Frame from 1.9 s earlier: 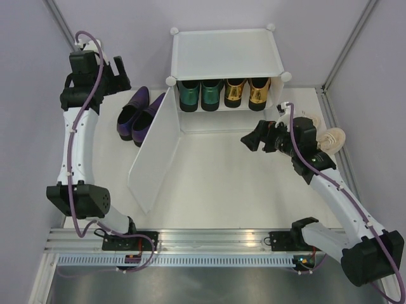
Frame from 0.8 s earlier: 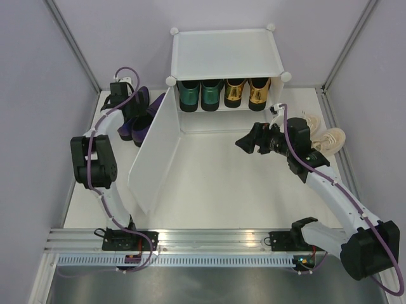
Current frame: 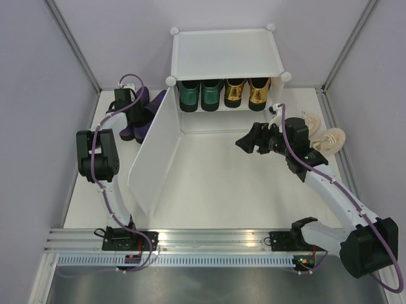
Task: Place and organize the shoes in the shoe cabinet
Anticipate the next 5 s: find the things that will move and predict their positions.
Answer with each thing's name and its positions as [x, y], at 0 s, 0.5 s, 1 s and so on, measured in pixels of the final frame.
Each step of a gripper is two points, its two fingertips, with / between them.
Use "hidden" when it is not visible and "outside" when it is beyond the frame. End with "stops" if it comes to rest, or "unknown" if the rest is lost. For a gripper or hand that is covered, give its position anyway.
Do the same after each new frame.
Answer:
purple loafer: [134, 113] [124, 123] [116, 128] [105, 115] [86, 83] [137, 78] [223, 136] [213, 181] [216, 187] stops
purple loafer: [150, 117] [142, 123] [135, 125] [122, 107] [108, 68] [163, 72] [247, 150] [236, 188] [240, 192] stops
robot's left gripper: [132, 118]/[141, 117] [135, 120]/[135, 120] [120, 132]/[120, 132] [115, 119]/[115, 119] [88, 84]/[88, 84] [127, 76]/[127, 76] [223, 148]/[223, 148] [220, 190]/[220, 190] [237, 175]/[250, 175] [208, 143]/[229, 146] [139, 116]/[165, 117]
robot's right gripper: [237, 142]/[251, 141] [237, 143]/[251, 141] [238, 144]/[252, 142] [237, 145]/[251, 142] [237, 146]/[251, 143] [256, 133]/[274, 131] [305, 127]/[328, 136] [313, 132]/[337, 144] [293, 137]/[316, 145] [275, 148]/[293, 149] [230, 180]/[242, 173]

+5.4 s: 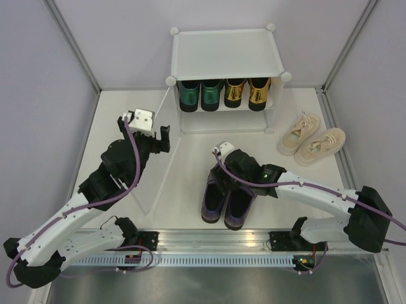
purple loafer: [218, 189] [214, 184] [209, 182] [206, 181] [204, 180] [202, 178] [202, 178] [202, 178] [202, 178] [206, 177] [215, 172]
robot's left gripper: [142, 120]/[167, 125] [139, 128]/[164, 133] [137, 128]/[162, 132] [135, 128]/[160, 131] stops
robot's right gripper: [217, 186]/[229, 176] [219, 174]/[220, 174] [212, 173]/[212, 173] [202, 172]/[206, 160] [196, 165]/[212, 148] [192, 187]/[213, 180] [193, 194]/[215, 190] [195, 198]/[216, 196] [194, 198]/[215, 196] [196, 197]/[215, 195] [213, 178]/[230, 178]

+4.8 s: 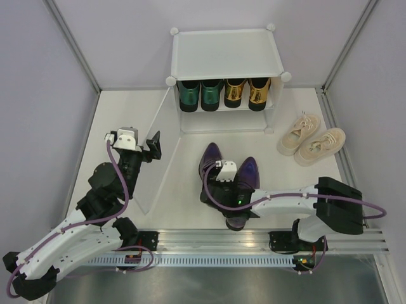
purple loafer: [212, 175] [223, 165] [225, 162] [214, 161] [208, 154] [207, 145] [210, 145] [213, 137] [203, 128] [199, 123] [197, 118]
purple loafer: [243, 193] [253, 189] stops
robot's right gripper: [204, 185]/[223, 184] [220, 172]/[236, 171] [224, 169]/[237, 170] [207, 177]/[222, 171] [200, 174]/[214, 168] [202, 163]/[217, 158] [208, 158]/[223, 156] [210, 145]/[224, 146] [199, 134]/[213, 135] [195, 130]/[209, 130] [192, 126]/[206, 126]

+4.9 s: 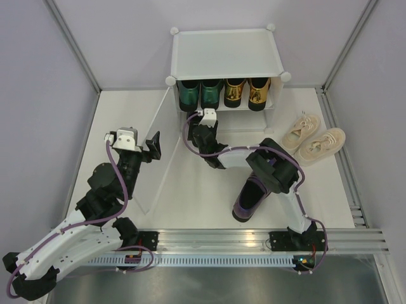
purple loafer: [197, 118] [196, 118] [196, 117] [196, 117] [196, 117] [196, 117] [195, 117] [194, 115] [193, 113] stops
robot's right gripper: [193, 127]/[207, 127] [191, 123]/[205, 123] [189, 122]/[205, 123] [187, 118]/[206, 118] [195, 125]/[213, 125] [196, 135]/[211, 133] [191, 137]/[206, 134] [192, 134]/[203, 131] [189, 130]/[202, 127] [187, 127]/[204, 124] [185, 126]/[203, 123]

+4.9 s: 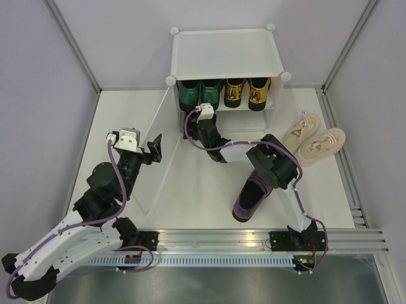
robot's right gripper: [185, 127]/[203, 124] [185, 124]/[200, 122] [185, 123]/[199, 121] [185, 123]/[199, 120] [186, 123]/[199, 119] [185, 124]/[199, 120] [184, 122]/[198, 118] [184, 124]/[201, 119] [186, 126]/[203, 120] [194, 137]/[205, 133] [190, 131]/[197, 129]

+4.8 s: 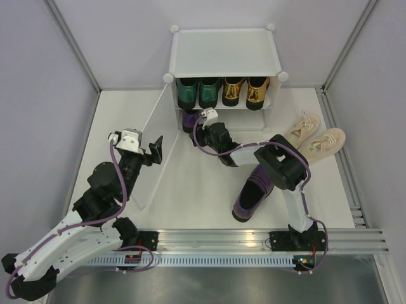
purple loafer: [255, 188] [255, 188] [255, 188] [255, 188] [255, 188] [255, 188] [254, 185] [247, 179] [235, 176] [222, 173] [219, 172]
robot's right gripper: [191, 135]/[199, 131] [188, 128]/[195, 125] [191, 137]/[203, 132] [212, 135]/[226, 132] [252, 164]/[264, 163] [250, 184]/[260, 183] [259, 183]/[263, 182] [247, 171]/[247, 171] [227, 166]/[227, 165] [218, 160]/[233, 148] [226, 174]/[241, 170]

